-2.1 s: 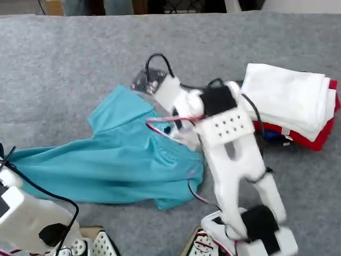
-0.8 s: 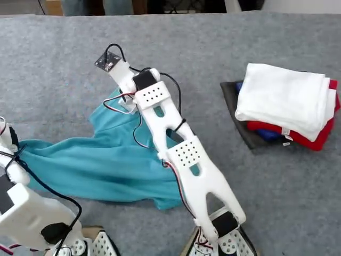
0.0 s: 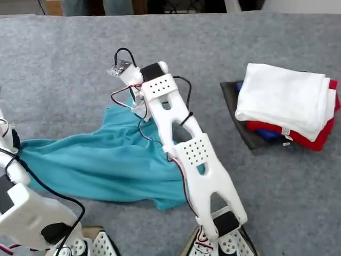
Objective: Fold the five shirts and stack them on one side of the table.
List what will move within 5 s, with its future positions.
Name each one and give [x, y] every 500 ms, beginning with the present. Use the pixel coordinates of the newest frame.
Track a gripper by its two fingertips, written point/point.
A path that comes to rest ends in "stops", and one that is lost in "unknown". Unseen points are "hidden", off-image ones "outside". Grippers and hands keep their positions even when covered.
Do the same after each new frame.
teal T-shirt: [116, 159] [116, 158] [116, 158] [116, 158] [116, 158] [116, 158] [115, 132] [110, 93] [134, 111] [123, 135] [106, 108]
left gripper: [22, 149]/[21, 146] [22, 149]/[21, 146] [22, 149]/[21, 146] [22, 149]/[21, 146] [22, 149]/[21, 146] [22, 149]/[21, 146] [9, 112]/[8, 107] outside outside outside [1, 92]/[0, 88]
right gripper: [145, 119]/[153, 116] [145, 101]/[157, 98] [142, 103]/[152, 100] [142, 109]/[148, 107] [143, 107]/[147, 105] [142, 107]/[146, 105] [143, 58]/[148, 55] [183, 4]/[195, 2] [243, 7]/[262, 5] [204, 15]/[219, 14] [156, 6]/[165, 3]

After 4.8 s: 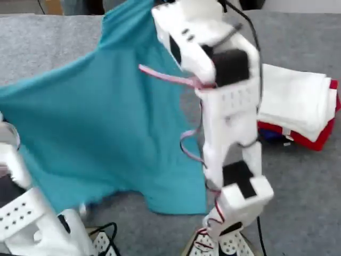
teal T-shirt: [109, 117] [101, 95] [107, 108] [114, 120] [115, 129] [117, 132] stops
left gripper: [0, 112]/[0, 108] [2, 63]/[1, 59] [16, 99]/[17, 95] [31, 134]/[33, 132] [31, 149]/[33, 145] [35, 141]/[37, 137] [48, 166]/[51, 163] [42, 165]/[64, 156] [33, 172]/[39, 166] [43, 165]/[53, 160] [47, 171]/[58, 164]
right gripper: [159, 4]/[168, 2] [152, 7]/[160, 5] [160, 43]/[167, 41] [168, 79]/[173, 77] [173, 90]/[178, 88] [164, 88]/[169, 85] [168, 115]/[173, 113] [169, 122]/[174, 119] stops

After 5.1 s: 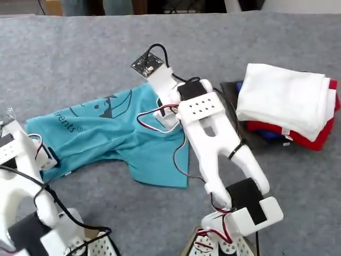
teal T-shirt: [116, 134] [116, 134] [116, 134] [116, 134] [116, 134] [117, 134] [118, 134] [118, 134] [118, 134] [115, 134] [101, 140]
left gripper: [48, 172]/[59, 165] [51, 170]/[61, 165] [52, 169]/[60, 164] [46, 160]/[55, 155] [48, 156]/[58, 151] [53, 160]/[62, 155] [58, 163]/[67, 159] [58, 157]/[66, 154] [58, 156]/[63, 153] [44, 149]/[46, 145] [12, 140]/[12, 135]
right gripper: [169, 122]/[174, 119] [169, 122]/[174, 119] [169, 122]/[174, 119] [169, 122]/[174, 119] [169, 122]/[174, 119] [169, 122]/[174, 119] [169, 122]/[174, 119] [169, 122]/[174, 119] [169, 122]/[174, 119] [167, 108]/[172, 106] [177, 69]/[186, 67]

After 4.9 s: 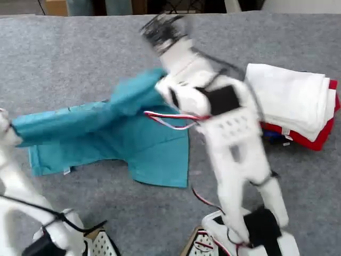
teal T-shirt: [109, 133] [67, 167] [54, 183] [56, 187] [59, 184] [84, 169] [134, 151] stops
left gripper: [14, 134]/[14, 129] [4, 162]/[4, 157] outside outside outside [8, 172]/[10, 168] [43, 148]/[46, 145] [53, 158]/[56, 155] [59, 166]/[63, 163] [61, 168]/[64, 165] [61, 168]/[64, 165]
right gripper: [161, 81]/[167, 78] [240, 23]/[261, 22] [196, 39]/[208, 36] [108, 151]/[119, 146] [106, 173]/[114, 168] [149, 147]/[154, 144] [212, 132]/[218, 130] [199, 123]/[212, 121] [177, 124]/[193, 122] [168, 132]/[183, 132] [167, 137]/[181, 139]

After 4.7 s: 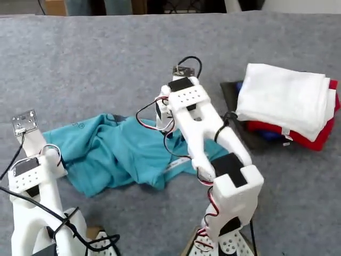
teal T-shirt: [136, 153] [136, 153] [136, 153] [136, 153] [136, 146] [120, 122] [140, 127] [139, 129] [119, 113] [116, 99] [126, 113]
left gripper: [61, 168]/[64, 165] [61, 168]/[64, 165] [61, 168]/[64, 165] [61, 168]/[64, 165] [46, 145]/[50, 142] [4, 113]/[6, 109] [0, 170]/[2, 166] [1, 159]/[4, 156] [2, 98]/[5, 95] [5, 64]/[9, 62] [33, 89]/[37, 88]
right gripper: [169, 135]/[183, 138] [166, 138]/[179, 139] [164, 140]/[175, 141] [166, 137]/[172, 137] [157, 98]/[162, 97] [180, 41]/[191, 39] [252, 32]/[274, 27] [247, 26]/[269, 20] [184, 8]/[197, 5] [171, 7]/[179, 5] [171, 38]/[178, 35]

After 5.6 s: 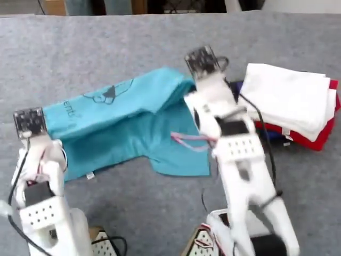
teal T-shirt: [133, 123] [131, 127] [129, 131] [128, 131] [128, 131] [128, 131] [128, 131] [128, 130] [130, 129] [131, 129] [133, 130]
left gripper: [56, 145]/[61, 144] [58, 160]/[63, 159] [60, 172]/[64, 171] [57, 178]/[66, 176] [47, 175]/[61, 173] [34, 163]/[46, 159] [42, 132]/[54, 127] [50, 133]/[61, 127] [55, 133]/[64, 128] [59, 133]/[66, 129] [63, 133]/[68, 130]
right gripper: [191, 91]/[197, 89] [201, 131]/[206, 129] [207, 157]/[212, 153] [207, 158]/[219, 141] [207, 156]/[230, 121] [211, 153]/[233, 121] [180, 105]/[198, 94] [182, 98]/[196, 94] [181, 96]/[192, 93] [178, 94]/[186, 91] [174, 92]/[180, 90]

